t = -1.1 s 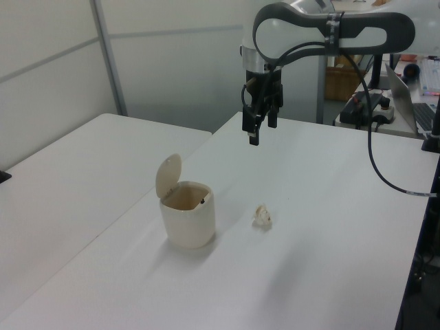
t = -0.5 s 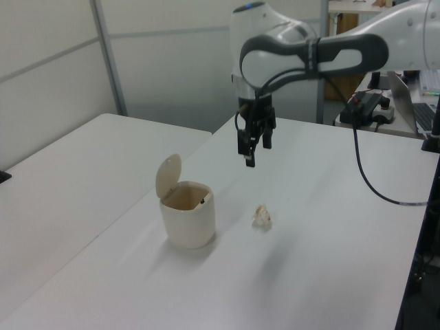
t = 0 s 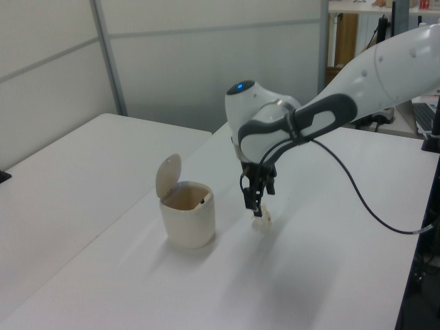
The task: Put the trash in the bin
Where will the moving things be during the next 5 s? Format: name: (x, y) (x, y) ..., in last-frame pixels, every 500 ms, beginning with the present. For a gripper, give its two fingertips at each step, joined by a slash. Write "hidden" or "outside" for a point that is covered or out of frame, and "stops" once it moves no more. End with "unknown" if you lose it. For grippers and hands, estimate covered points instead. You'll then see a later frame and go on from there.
crumpled white paper: (262, 217) (262, 217) (253, 193) (228, 165) (198, 174) hidden hidden hidden hidden hidden hidden
gripper: (271, 195)/(259, 215) (268, 208)/(259, 225) (260, 198)/(255, 205) (234, 156)/(228, 162) (196, 169)/(190, 175) (198, 166)/(182, 179) (228, 156)/(210, 173) (256, 143)/(239, 162) (266, 141)/(248, 160) stops

